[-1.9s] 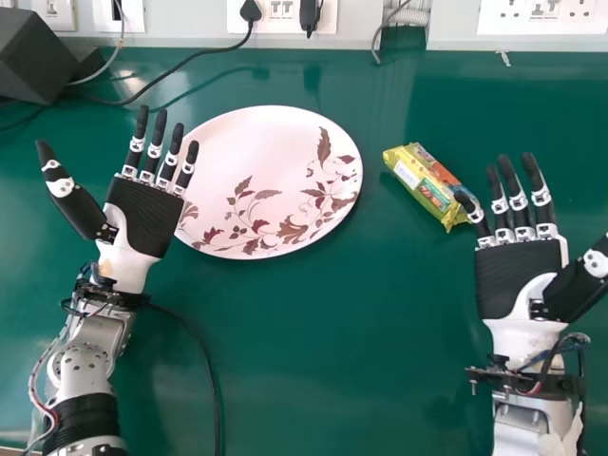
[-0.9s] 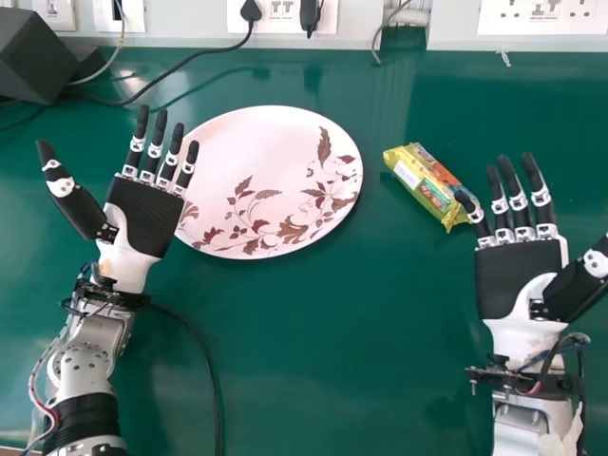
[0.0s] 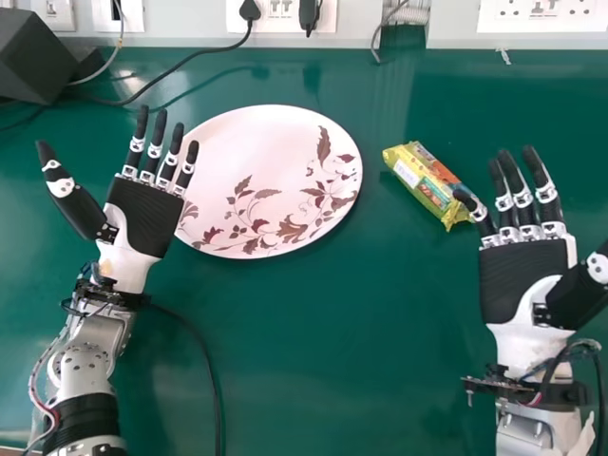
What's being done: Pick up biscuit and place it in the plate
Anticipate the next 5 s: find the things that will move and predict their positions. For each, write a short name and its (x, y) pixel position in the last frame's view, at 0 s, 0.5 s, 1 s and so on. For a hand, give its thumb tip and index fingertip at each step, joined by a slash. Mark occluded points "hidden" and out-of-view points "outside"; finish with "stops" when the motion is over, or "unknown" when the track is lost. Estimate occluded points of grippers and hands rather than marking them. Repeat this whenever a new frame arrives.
right robot hand: (606, 217)/(528, 148) (606, 209)/(543, 134) (606, 199)/(547, 118) (577, 183)/(526, 106) (539, 165)/(498, 95) (493, 166)/(479, 90) (446, 173)/(463, 86) (397, 181)/(452, 89) (377, 180)/(448, 89) (376, 172)/(451, 84) (379, 166)/(457, 78)

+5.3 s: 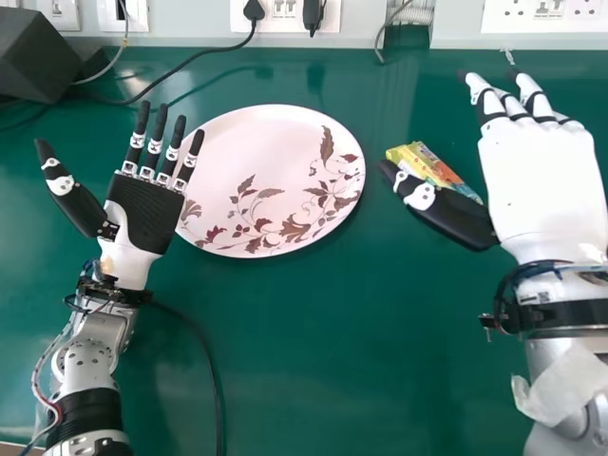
left robot hand: (39, 142)/(145, 103) (41, 142)/(145, 103) (41, 142)/(144, 103) (38, 142)/(141, 102) (37, 141)/(139, 101) (37, 140)/(139, 100) (37, 138)/(137, 97) stops
right robot hand: (383, 164)/(461, 74) (388, 163)/(467, 80) (394, 160)/(473, 83) (399, 158)/(477, 85) (402, 159)/(476, 90) (399, 161)/(469, 95) (393, 171)/(454, 109) (397, 184)/(451, 128) (404, 196)/(454, 145) (405, 197)/(456, 153) (395, 192)/(449, 154)

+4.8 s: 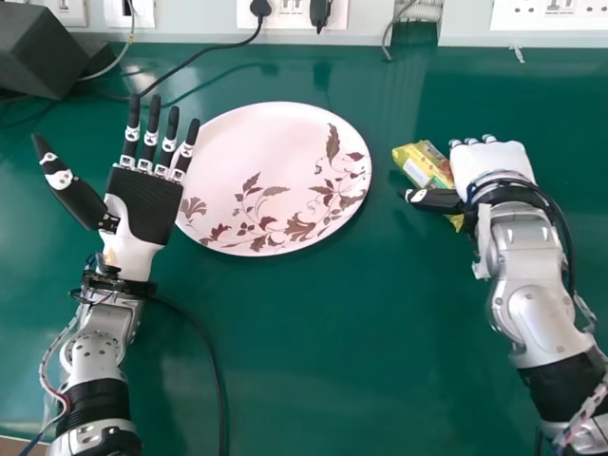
yellow biscuit packet: (433, 185) (433, 185) (435, 184) (444, 178) (447, 178) (451, 176) (455, 173) (455, 173) (454, 174) (455, 171) (450, 158)
left robot hand: (36, 136)/(134, 96) (36, 136)/(135, 96) (37, 136)/(135, 96) (37, 137)/(135, 97) (36, 140)/(133, 98) (36, 146)/(130, 101) (41, 151)/(129, 102) (43, 154)/(126, 103) stops
right robot hand: (400, 194)/(452, 152) (390, 190)/(446, 156) (392, 184)/(452, 154) (403, 178)/(461, 149) (407, 176)/(464, 148) (419, 172)/(465, 157) (426, 168)/(467, 159) (426, 166)/(467, 159) (425, 165)/(467, 160) (425, 161)/(468, 155) (419, 148)/(464, 141)

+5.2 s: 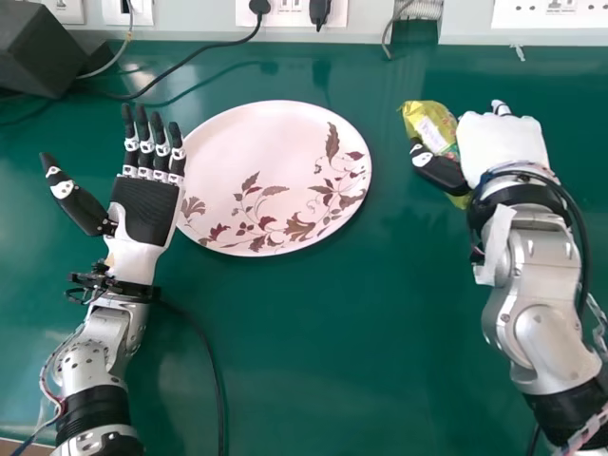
yellow biscuit packet: (447, 151) (432, 142) (417, 131) (396, 124) (366, 122) (338, 123) (321, 128) (311, 143) (308, 159) (307, 167) (304, 170)
right robot hand: (415, 142)/(462, 133) (401, 132)/(448, 122) (385, 123)/(434, 110) (364, 116)/(412, 101) (335, 116)/(382, 98) (307, 119)/(351, 98) (290, 125)/(332, 101) (282, 141)/(319, 116) (281, 158)/(315, 133) (282, 165)/(315, 142) (280, 168)/(311, 146)

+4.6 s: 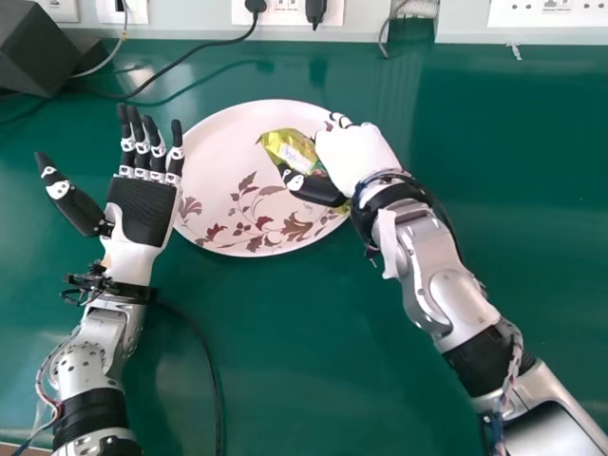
yellow biscuit packet: (307, 168) (304, 171) (299, 169) (295, 170) (294, 171) (293, 175) (293, 179) (293, 182) stops
left robot hand: (39, 154)/(122, 105) (39, 154)/(122, 105) (39, 155)/(121, 105) (37, 155)/(120, 106) (37, 155)/(121, 106) (34, 146)/(124, 98) (32, 140)/(125, 92) stops
right robot hand: (282, 166)/(314, 143) (280, 169)/(311, 147) (276, 168)/(305, 146) (272, 168)/(301, 146) (271, 170)/(299, 146) (267, 177)/(297, 151) (263, 180)/(297, 150) (262, 177)/(299, 142) (261, 175)/(301, 135) (268, 166)/(310, 126) (274, 156)/(318, 118)

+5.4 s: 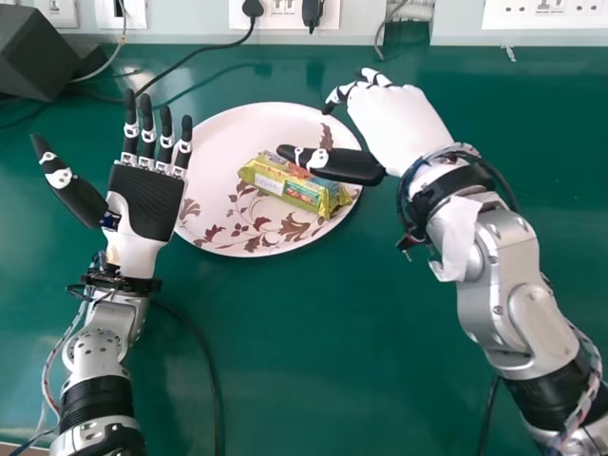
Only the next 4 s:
right robot hand: (279, 149)/(325, 111) (306, 144)/(353, 108) (331, 140)/(379, 104) (359, 131)/(404, 99) (406, 116)/(434, 95) (473, 100)/(463, 93) (517, 102)/(476, 94) (555, 112)/(486, 100) (591, 127)/(496, 111)

